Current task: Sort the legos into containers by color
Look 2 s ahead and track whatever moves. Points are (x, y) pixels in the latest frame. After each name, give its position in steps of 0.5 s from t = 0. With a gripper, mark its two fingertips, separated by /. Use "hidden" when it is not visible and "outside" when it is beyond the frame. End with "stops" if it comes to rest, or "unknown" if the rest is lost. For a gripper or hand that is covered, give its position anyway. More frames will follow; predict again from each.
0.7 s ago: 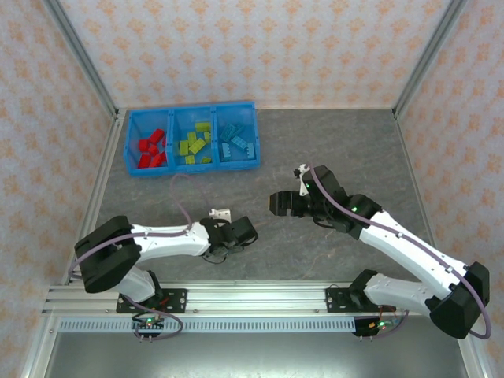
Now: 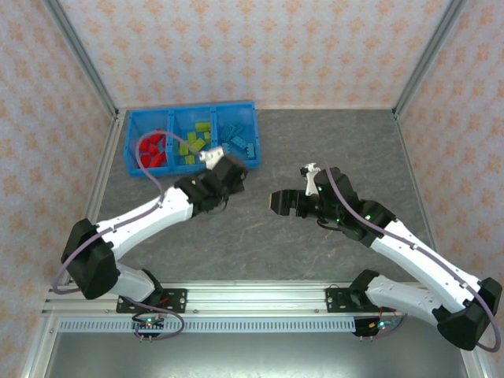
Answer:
robot's left gripper: (226, 179)/(233, 177) (234, 121)/(241, 118) (231, 129)/(245, 124) (188, 168)/(215, 167) (145, 183)/(176, 178)
robot's right gripper: (272, 199)/(294, 199) (275, 198)/(297, 199) (290, 193)/(316, 197) (348, 175)/(375, 189) (347, 176)/(373, 185)

